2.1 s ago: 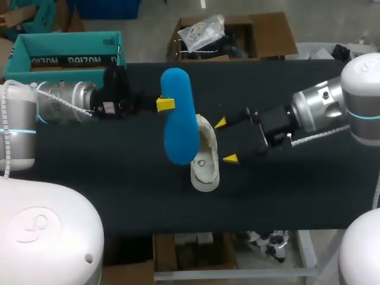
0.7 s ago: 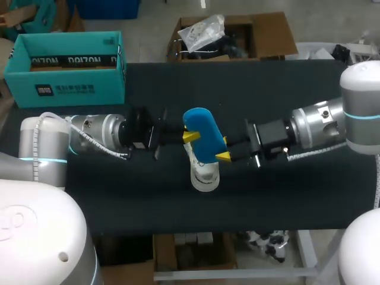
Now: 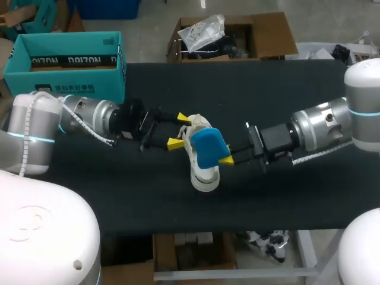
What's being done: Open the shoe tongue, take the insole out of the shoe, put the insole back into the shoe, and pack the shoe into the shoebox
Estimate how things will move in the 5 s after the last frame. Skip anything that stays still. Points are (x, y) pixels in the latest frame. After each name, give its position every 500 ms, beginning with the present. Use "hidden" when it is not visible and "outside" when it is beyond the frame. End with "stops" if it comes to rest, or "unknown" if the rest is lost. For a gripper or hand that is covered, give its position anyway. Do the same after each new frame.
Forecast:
blue and white insole: (210, 148) (212, 150) (212, 159) (211, 165) (215, 167) (218, 168) (217, 167) (214, 162) (211, 156) (207, 150) (202, 151)
robot's left gripper: (182, 130) (179, 122) (176, 114) (180, 112) (178, 113) (179, 113) (179, 113) (177, 118) (175, 132) (177, 144) (190, 150)
robot's right gripper: (223, 160) (225, 161) (223, 168) (223, 174) (229, 177) (229, 177) (229, 177) (221, 171) (222, 165) (221, 160) (215, 161)

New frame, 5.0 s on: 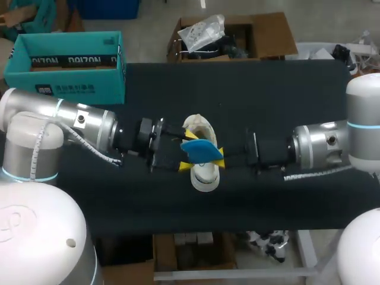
blue and white insole: (202, 151) (202, 150) (199, 144) (201, 147) (204, 153) stops
robot's left gripper: (190, 150) (189, 151) (193, 148) (194, 149) (197, 153) (199, 147) (197, 146) (196, 149) (195, 148) (196, 146) (195, 150)

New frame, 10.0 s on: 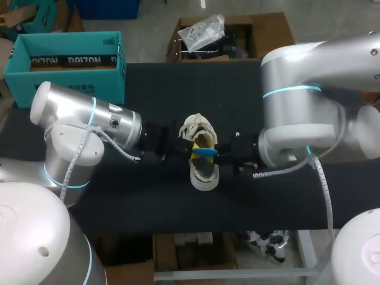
robot's left gripper: (197, 151) (200, 150) (199, 153) (198, 154) (198, 153) (199, 151) (185, 146) (177, 139) (167, 141) (154, 142) (152, 144)
robot's right gripper: (211, 158) (212, 157) (213, 158) (212, 160) (212, 159) (211, 159) (212, 165) (210, 173) (208, 166) (202, 171) (203, 177)

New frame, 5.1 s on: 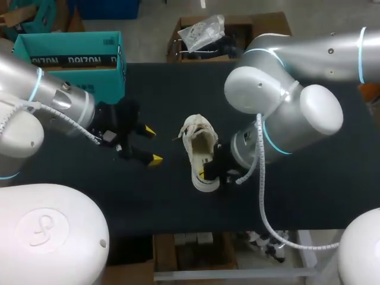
robot's left gripper: (153, 145) (157, 147) (157, 149) (156, 150) (160, 148) (161, 143) (162, 141) (161, 144) (164, 145) (165, 145) (173, 150)
robot's right gripper: (204, 177) (213, 163) (219, 157) (224, 154) (228, 153) (223, 153) (220, 152) (223, 150) (241, 149) (246, 148) (264, 134)

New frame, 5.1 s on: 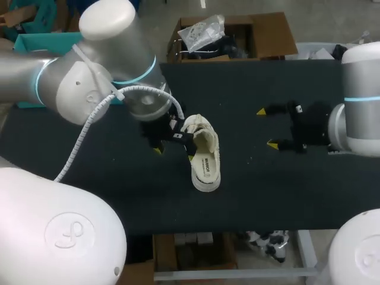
blue and white insole: (202, 153) (202, 153) (202, 153) (202, 153) (202, 152) (194, 147) (180, 138) (175, 117) (137, 88) (98, 60) (75, 43)
white and black sneaker: (202, 153) (202, 153) (202, 153) (202, 153) (202, 152) (194, 145) (180, 135) (175, 113) (137, 84) (98, 55) (75, 37)
robot's left gripper: (175, 150) (174, 154) (179, 153) (187, 144) (188, 142) (191, 135) (171, 122) (163, 99) (135, 69) (88, 30) (58, 18)
robot's right gripper: (268, 130) (272, 129) (284, 122) (283, 121) (283, 121) (284, 120) (299, 118) (301, 113) (308, 107) (308, 110) (301, 104)

